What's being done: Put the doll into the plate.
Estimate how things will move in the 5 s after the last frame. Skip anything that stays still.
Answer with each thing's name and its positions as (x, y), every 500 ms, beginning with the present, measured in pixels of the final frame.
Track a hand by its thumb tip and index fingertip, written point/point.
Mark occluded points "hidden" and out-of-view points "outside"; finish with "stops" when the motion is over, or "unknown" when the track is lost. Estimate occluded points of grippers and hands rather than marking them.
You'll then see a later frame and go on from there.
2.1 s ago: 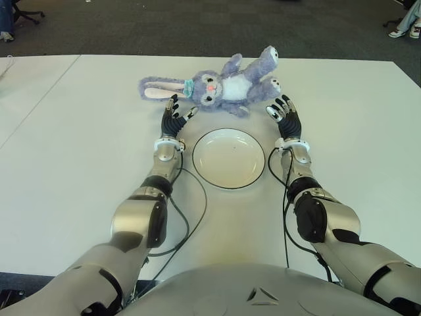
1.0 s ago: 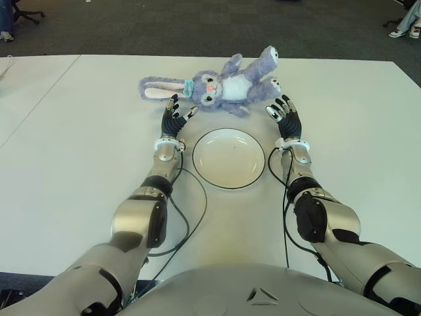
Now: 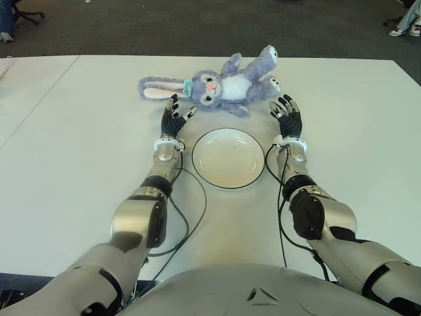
right robot hand: (271, 103)/(279, 98) (271, 101)/(277, 97) (270, 101)/(275, 97) (269, 100)/(275, 97) (275, 96)/(282, 94) (282, 92)/(291, 91) (289, 86)/(299, 86) (296, 80)/(305, 82) (297, 77)/(306, 78) (293, 74)/(299, 73) (278, 85)/(286, 80)

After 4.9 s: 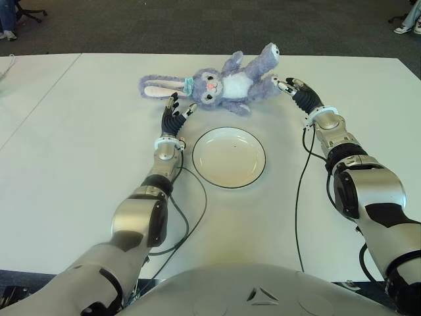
purple plush rabbit doll: (218, 86) (218, 86) (218, 86) (218, 86) (218, 86) (218, 86) (218, 86) (218, 86) (217, 86) (213, 83) (207, 81)
right robot hand: (279, 84)/(287, 80) (274, 89)/(282, 83) (267, 93)/(275, 86) (266, 86)/(276, 76) (279, 69)/(294, 49) (286, 54)/(308, 22) (284, 50)/(307, 12) (269, 63)/(287, 28) (255, 75)/(269, 43) (243, 85)/(254, 53) (237, 93)/(246, 62)

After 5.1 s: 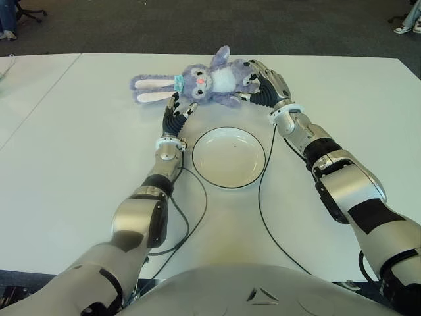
left robot hand: (196, 103)/(177, 93) (197, 103)/(178, 93) (198, 104)/(178, 93) (198, 104)/(178, 93) (198, 104)/(178, 93) (194, 101)/(175, 92) (186, 96)/(169, 89) (188, 97)/(171, 87) (193, 100)/(176, 87) (199, 104)/(181, 88) (205, 104)/(189, 88)
right robot hand: (236, 94)/(245, 63) (240, 95)/(248, 65) (243, 96)/(251, 63) (253, 76)/(266, 40) (264, 56)/(281, 16) (262, 57)/(279, 20) (252, 74)/(266, 41) (252, 81)/(266, 52) (256, 84)/(271, 59) (257, 84)/(272, 60) (257, 81)/(269, 63)

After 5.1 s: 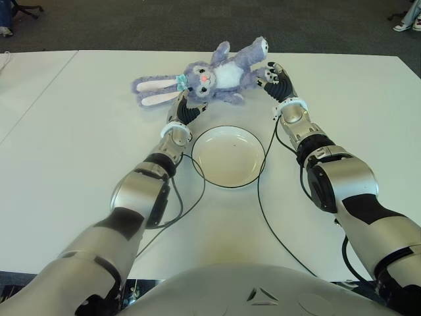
purple plush rabbit doll: (210, 77) (210, 78) (210, 79) (213, 81) (215, 82) (219, 82) (225, 80) (230, 76) (236, 72) (242, 68) (248, 63)
white plate with dark rim: (229, 157) (229, 157) (229, 157) (230, 157) (230, 157) (230, 157) (230, 157) (232, 158) (235, 159) (238, 160) (241, 161)
left robot hand: (207, 104)/(190, 88) (210, 103)/(193, 90) (211, 104)/(193, 90) (213, 105)/(193, 90) (214, 106)/(193, 90) (214, 106)/(193, 90) (214, 107)/(193, 90) (217, 112)/(197, 92) (223, 121)/(206, 97) (226, 126)/(215, 100) (229, 131)/(224, 103)
right robot hand: (257, 81)/(268, 64) (257, 84)/(264, 74) (255, 85)/(261, 76) (257, 88)/(265, 80) (260, 89)/(269, 83) (264, 87)/(273, 82) (271, 79)/(280, 73) (271, 59)/(281, 47) (268, 38)/(278, 22) (273, 25)/(283, 11) (277, 12)/(288, 0)

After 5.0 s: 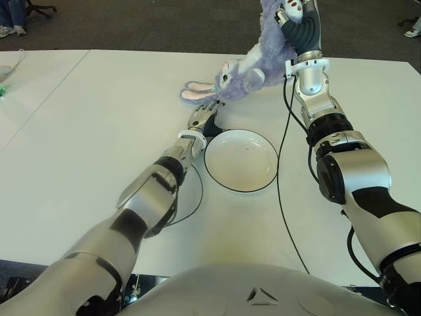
purple plush rabbit doll: (248, 63) (246, 58) (240, 52) (229, 45) (214, 55) (219, 59) (217, 67) (221, 79) (226, 91) (226, 108) (225, 123)
left robot hand: (229, 131)/(224, 103) (230, 131)/(225, 103) (230, 131)/(225, 104) (233, 130)/(225, 105) (227, 123)/(216, 101) (198, 100)/(199, 90) (168, 86)/(191, 82) (168, 85)/(192, 80) (169, 85)/(193, 77) (170, 86)/(194, 75) (172, 91)/(197, 76)
right robot hand: (277, 12)/(288, 0) (276, 2)/(287, 0) (271, 0)/(283, 0) (264, 0)/(278, 0) (268, 0)/(281, 0) (269, 0)/(282, 0) (269, 0)/(280, 0) (272, 14)/(279, 7) (276, 29)/(277, 14) (278, 58)/(276, 43) (281, 88)/(280, 74)

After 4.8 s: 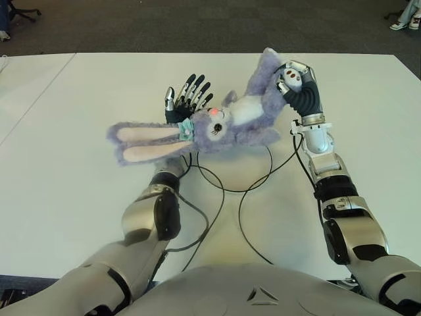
purple plush rabbit doll: (225, 120) (225, 126) (226, 132) (224, 137) (224, 140) (224, 140) (224, 141) (224, 142) (219, 144) (215, 140) (215, 140)
left robot hand: (170, 88)/(194, 74) (174, 95)/(201, 79) (178, 99)/(204, 81) (180, 98)/(202, 81) (182, 98)/(200, 81) (183, 97)/(199, 82) (183, 97)/(199, 83) (185, 99)/(203, 85) (177, 96)/(198, 85) stops
right robot hand: (279, 81)/(276, 68) (284, 97)/(285, 83) (285, 113)/(288, 97) (280, 129)/(284, 112) (277, 137)/(282, 120) (276, 138)/(282, 121) (276, 138)/(282, 121) (276, 138)/(282, 121) (270, 137)/(276, 113) (280, 134)/(289, 111) (281, 132)/(291, 110)

